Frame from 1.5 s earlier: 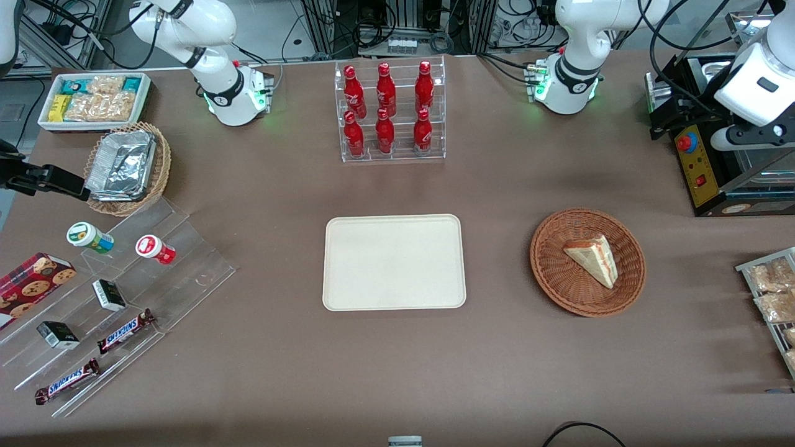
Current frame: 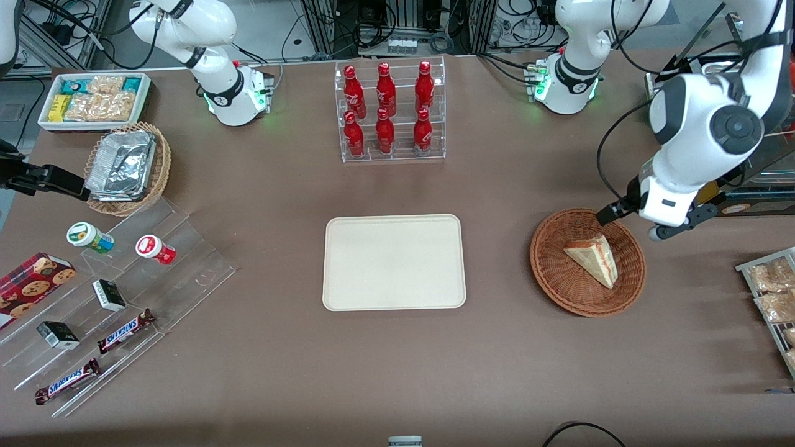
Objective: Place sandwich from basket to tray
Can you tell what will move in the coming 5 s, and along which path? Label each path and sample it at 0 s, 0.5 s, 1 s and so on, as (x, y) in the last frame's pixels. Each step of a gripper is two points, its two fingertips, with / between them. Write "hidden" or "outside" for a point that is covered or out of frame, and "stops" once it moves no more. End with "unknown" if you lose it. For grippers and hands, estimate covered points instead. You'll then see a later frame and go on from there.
triangular sandwich: (595, 258) (595, 258) (595, 258) (596, 259) (596, 260) (575, 261) (522, 263) (457, 266) (421, 269) (416, 266) (415, 264)
gripper: (602, 222)/(635, 207) (597, 247)/(622, 225) (592, 257)/(614, 235) (587, 260)/(606, 238) (590, 254)/(596, 246) (587, 247)/(591, 243) (524, 237)/(529, 235) (444, 244)/(449, 243) (418, 251)/(423, 250) stops

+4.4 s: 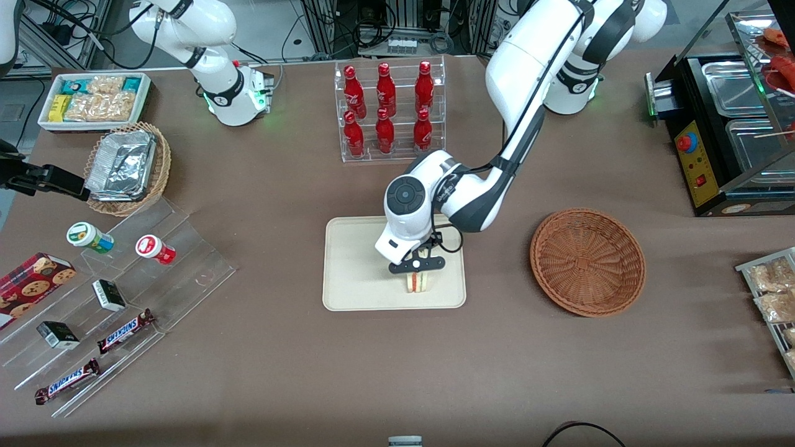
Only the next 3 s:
gripper: (414, 251)/(419, 250) (412, 250)/(419, 249) (403, 251)/(427, 248) (402, 244)/(437, 240) (452, 256)/(492, 247) (540, 250)/(585, 246) (619, 207)/(670, 209)

